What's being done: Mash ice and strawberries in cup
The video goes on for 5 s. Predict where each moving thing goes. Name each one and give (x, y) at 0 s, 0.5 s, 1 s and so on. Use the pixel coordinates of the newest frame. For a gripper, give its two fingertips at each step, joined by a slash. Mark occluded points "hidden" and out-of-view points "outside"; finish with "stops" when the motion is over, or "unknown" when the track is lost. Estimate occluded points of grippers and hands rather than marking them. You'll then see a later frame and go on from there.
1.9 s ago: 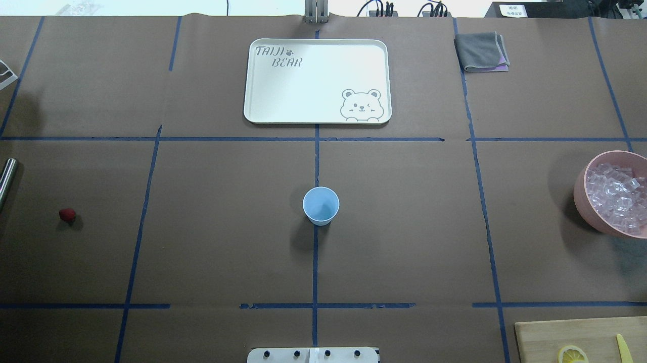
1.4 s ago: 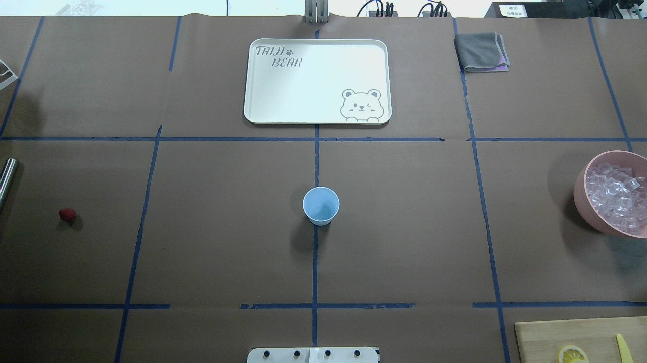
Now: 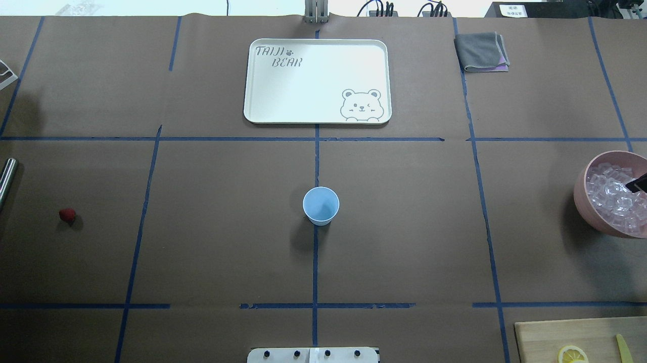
clear ice cube: (610, 192) (610, 192) (610, 192) (610, 192) (610, 192) (611, 186) (606, 165) (562, 142) (477, 145) (385, 169) (344, 186)
robot's right gripper: (629, 188)/outside (610, 187)/(629, 167) (606, 193)/(623, 174) (605, 193)/(620, 177) (606, 193)/(617, 180) (607, 189)/(614, 182) (612, 161)/(621, 154) (570, 128)/(583, 126) (467, 140)/(480, 139) (367, 169)/(382, 170) (315, 188)/(328, 188)

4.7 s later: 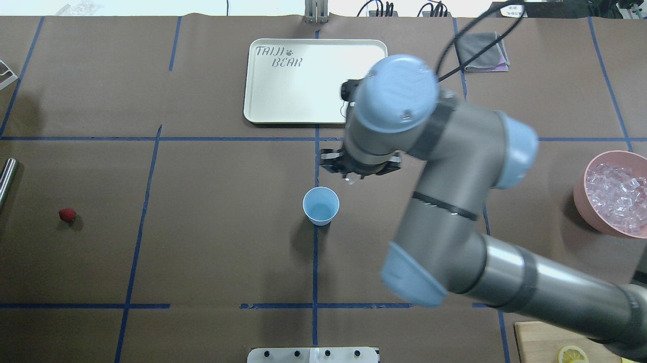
clear ice cube: (351, 177) (338, 192) (325, 207) stops
robot's right gripper: (335, 176)/(349, 176) (313, 195)/(326, 196) (311, 200)/(334, 200) (304, 191)/(346, 191) (369, 164)/(411, 159) (485, 154)/(525, 146) (575, 172)/(614, 164) (620, 178)/outside (624, 173)/outside (618, 176)/outside (612, 183)/(639, 185)

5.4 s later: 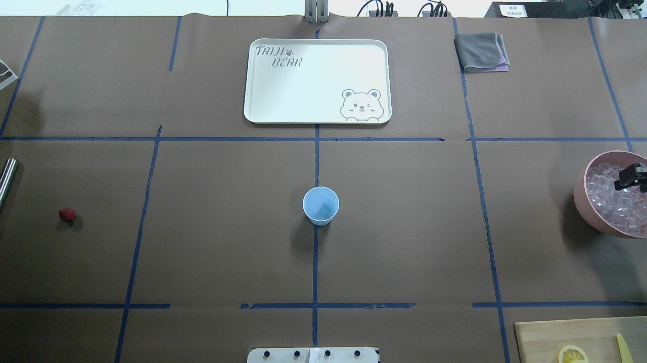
clear ice cube: (626, 189) (626, 187) (622, 176) (579, 147) (505, 136) (383, 152) (324, 190) hidden hidden (315, 209) (315, 209)
robot's right gripper: (616, 186)/(640, 188) (624, 190)/(634, 191) (625, 179)/(634, 179) (584, 148)/(594, 147) (498, 130)/(508, 129) (395, 162)/(405, 161) (322, 189)/(333, 189) (315, 204)/(325, 204) (305, 206)/(337, 206) (305, 192)/(347, 192) (357, 160)/(399, 160)

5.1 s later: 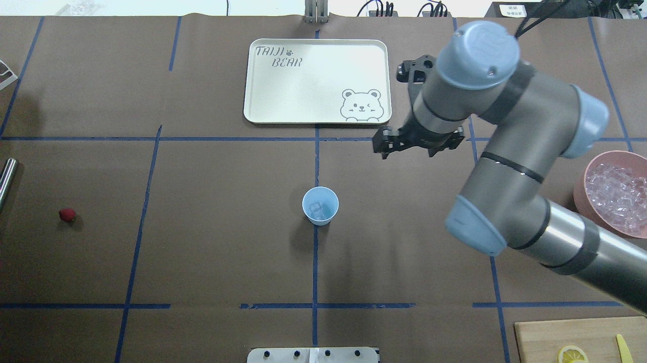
clear ice cube: (618, 210) hidden hidden (618, 210) (618, 210) (618, 210) (618, 210) (618, 210) (618, 210) (623, 190) (610, 173)
robot's right gripper: (383, 155)/(426, 153) (496, 153)/(536, 142) (600, 170)/(635, 153) (633, 192)/outside (631, 195)/outside (620, 202)/(646, 188) (613, 208)/(638, 195) (614, 209)/(635, 198) (618, 208)/(628, 203) (626, 196)/(637, 191) (618, 162)/(630, 160)

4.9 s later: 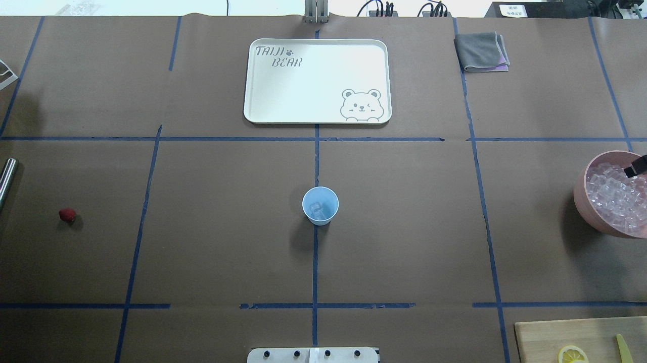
clear ice cube: (628, 175) (567, 169) (505, 162) (446, 159) (373, 175) (323, 195) (322, 205) stops
robot's right gripper: (627, 174)/(639, 171) (582, 140)/(595, 139) (521, 141)/(534, 142) (431, 157)/(445, 158) (345, 174)/(359, 177) (311, 192)/(324, 194) (307, 195)/(330, 199) (302, 181)/(344, 188) (368, 127)/(410, 130) (493, 103)/(533, 96) (638, 127)/outside

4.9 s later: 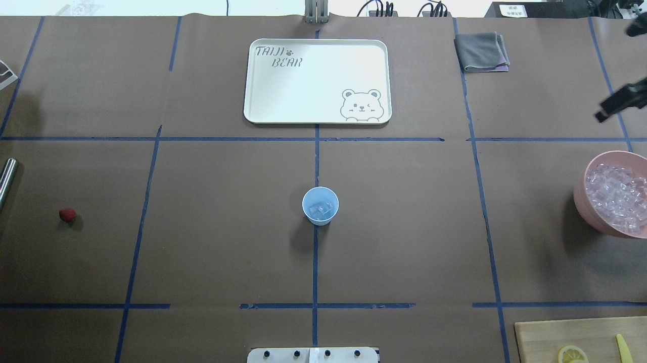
robot's left gripper: outside outside outside outside outside/(25, 166) (30, 186)/(65, 192) (44, 198)/(78, 204) (51, 207)/(80, 213) (55, 214)/(77, 219) (66, 213)/(77, 215) (93, 194)/(105, 197)
robot's right gripper: (599, 119)/(635, 106) outside outside outside stops

